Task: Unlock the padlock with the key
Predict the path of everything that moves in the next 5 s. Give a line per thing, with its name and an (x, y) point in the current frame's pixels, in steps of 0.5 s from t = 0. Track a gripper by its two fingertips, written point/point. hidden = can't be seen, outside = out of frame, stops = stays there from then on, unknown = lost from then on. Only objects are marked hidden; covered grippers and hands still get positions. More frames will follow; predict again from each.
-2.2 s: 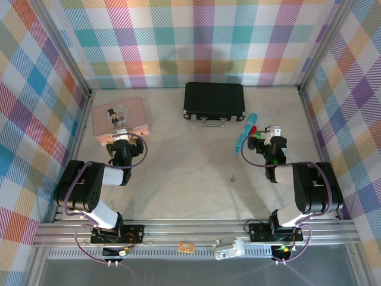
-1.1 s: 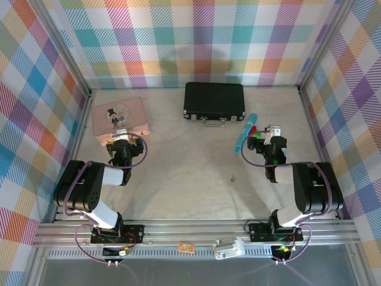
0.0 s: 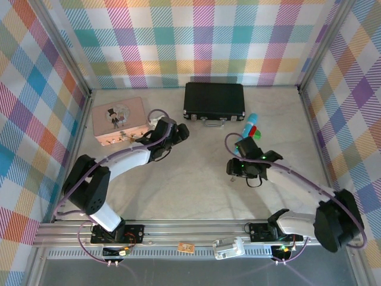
small metal key: (233, 178) hidden hidden hidden (218, 140) (219, 139) (217, 137) (216, 134) (218, 133) stops
robot's left gripper: (166, 138)/(183, 130) (169, 142)/(185, 133) (166, 142)/(182, 133) (186, 134)/(198, 127) (209, 133)/(217, 131) (216, 136)/(219, 136) (219, 134)/(219, 134) (214, 127)/(215, 127) (218, 126)/(218, 126) (219, 124)/(219, 124) (211, 120)/(222, 121)
robot's right gripper: (230, 169)/(241, 171) (230, 180)/(236, 180) (232, 177)/(232, 177) (223, 149)/(223, 149) (221, 141)/(221, 141) (221, 141)/(221, 141) (219, 140)/(226, 141) (226, 132)/(230, 132) (221, 132)/(223, 132) (218, 135)/(218, 134) (218, 137)/(218, 137)

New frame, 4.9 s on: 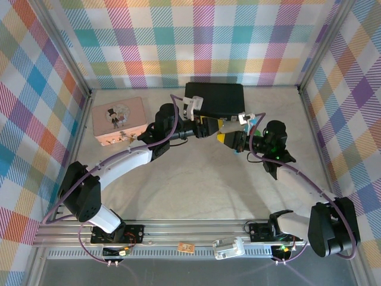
small metal key: (220, 132) (219, 130) (219, 131) (219, 132) (220, 131) (221, 130) (221, 130) (221, 135) (219, 142) stops
robot's left gripper: (215, 120)/(222, 122) (210, 119)/(218, 119) (218, 126)/(222, 126) (220, 127)/(220, 127) (221, 126)/(221, 126) (221, 125)/(221, 125) (221, 124)/(221, 124) (178, 121)/(188, 116) (130, 140)/(143, 131) (127, 151)/(137, 145) (128, 145)/(134, 142)
robot's right gripper: (218, 137)/(218, 137) (219, 137)/(219, 137) (219, 137)/(219, 137) (218, 136)/(220, 135) (221, 133)/(222, 133) (220, 132)/(221, 132) (221, 133)/(221, 133) (222, 139)/(222, 139) (221, 146)/(221, 146) stops

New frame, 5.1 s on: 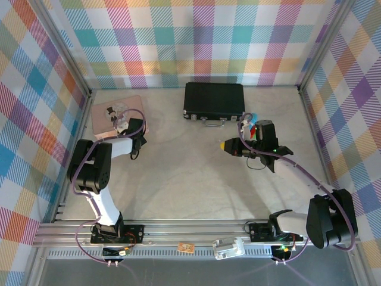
small metal key: (220, 142) (220, 143) (217, 146) (214, 150) (215, 150) (215, 150) (215, 150) (215, 150) (214, 150) (212, 150) (203, 153)
pink illustrated box: (120, 119) (124, 120) (131, 127) (136, 133) (134, 133) (134, 133) (134, 133) (135, 134) (137, 135) (139, 136) (141, 135)
robot's left gripper: (130, 143)/(134, 141) (141, 142)/(143, 140) (151, 148)/(152, 147) (152, 159)/(155, 157) (144, 159)/(155, 153) (145, 155)/(152, 151) (145, 155)/(153, 151) (146, 155)/(154, 152) (152, 154)/(155, 152) (161, 155)/(162, 154) (165, 151)/(166, 149)
robot's right gripper: (222, 146)/(222, 146) (221, 147)/(222, 147) (218, 152)/(218, 152) (216, 154)/(217, 154) (217, 155)/(217, 155) (218, 154)/(218, 154) (218, 154)/(218, 154) (218, 154)/(218, 154) (217, 152)/(217, 152) (217, 154)/(217, 154) (201, 162)/(202, 162)

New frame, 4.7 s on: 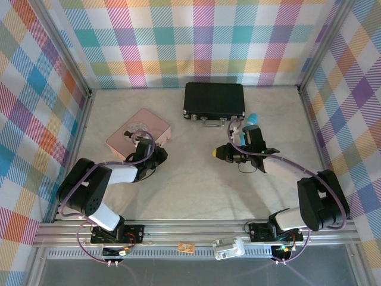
small metal key: (212, 150) (196, 155) (181, 160) (178, 158) (175, 156) (175, 156) (176, 158) (176, 158) (175, 156) (175, 157) (177, 159)
pink illustrated box: (139, 136) (142, 133) (145, 130) (146, 130) stops
robot's left gripper: (163, 153)/(164, 152) (168, 147)/(169, 146) (171, 144)/(172, 143) stops
robot's right gripper: (214, 154)/(214, 154) (194, 167)/(194, 167) (183, 164)/(183, 164) (179, 160)/(179, 160) (177, 160)/(177, 160) (175, 158)/(176, 158) (180, 164)/(180, 164) (178, 163)/(178, 163) (177, 160)/(177, 160) (176, 160)/(176, 160) (179, 164)/(179, 164)

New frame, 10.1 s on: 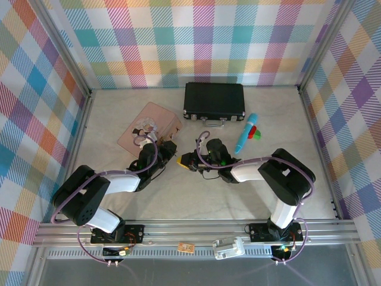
robot's right gripper: (178, 162)/(178, 162) (178, 162)/(178, 162) (179, 162)/(180, 162) (179, 162)/(179, 162) (178, 161)/(179, 161) (180, 157)/(180, 157) (181, 158)/(181, 158) (181, 157)/(181, 157) (181, 154)/(181, 154) stops

